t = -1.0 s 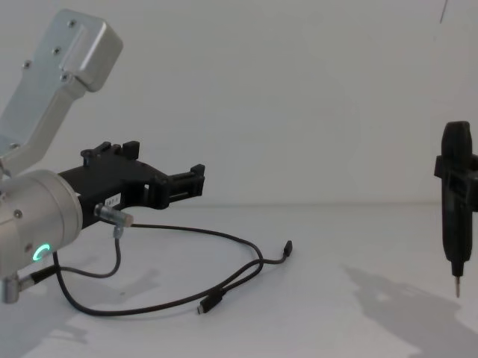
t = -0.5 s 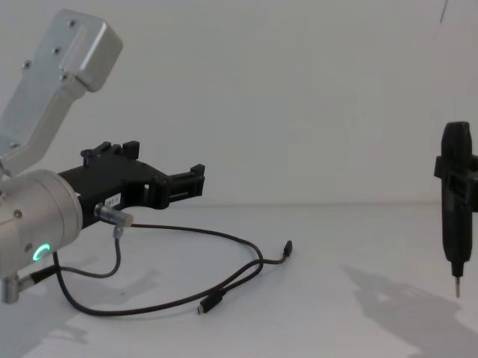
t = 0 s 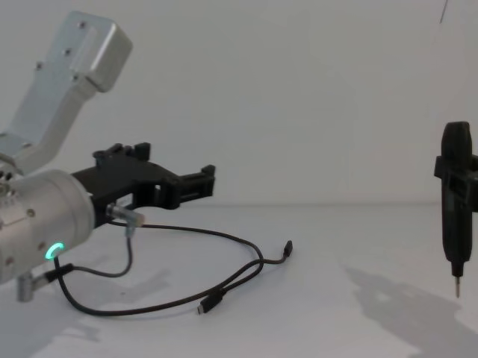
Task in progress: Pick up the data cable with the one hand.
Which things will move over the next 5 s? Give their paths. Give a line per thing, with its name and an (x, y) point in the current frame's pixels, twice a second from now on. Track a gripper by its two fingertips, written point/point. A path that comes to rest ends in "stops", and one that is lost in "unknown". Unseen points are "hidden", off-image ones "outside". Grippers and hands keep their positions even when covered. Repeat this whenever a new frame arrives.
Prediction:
black data cable: (175, 269) (175, 269) (175, 269) (175, 269) (175, 269) (175, 269) (175, 269) (178, 272) (180, 274) (184, 269) (192, 262)
left gripper: (211, 181)/(144, 156) (265, 210)/(202, 187) (305, 240)/(243, 216) (302, 244)/(242, 216) (306, 260)/(246, 232) (302, 276)/(246, 248) (298, 292)/(246, 264) (276, 293)/(252, 278) (265, 288)/(259, 284) (270, 271)/(265, 266) (278, 244)/(274, 240)

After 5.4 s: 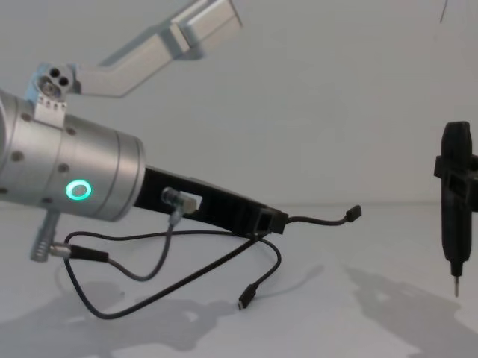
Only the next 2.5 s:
black test pen: (456, 200) (435, 143) (416, 104) (403, 102) (397, 113) (393, 118)
left gripper: (285, 223)/(281, 219) (283, 216)/(280, 212) (282, 212)/(279, 208) stops
right gripper: (438, 167)/(453, 165) (421, 109)/(437, 109) (405, 69)/(421, 72) (394, 68)/(410, 70) (388, 80)/(404, 82) (384, 86)/(400, 88)

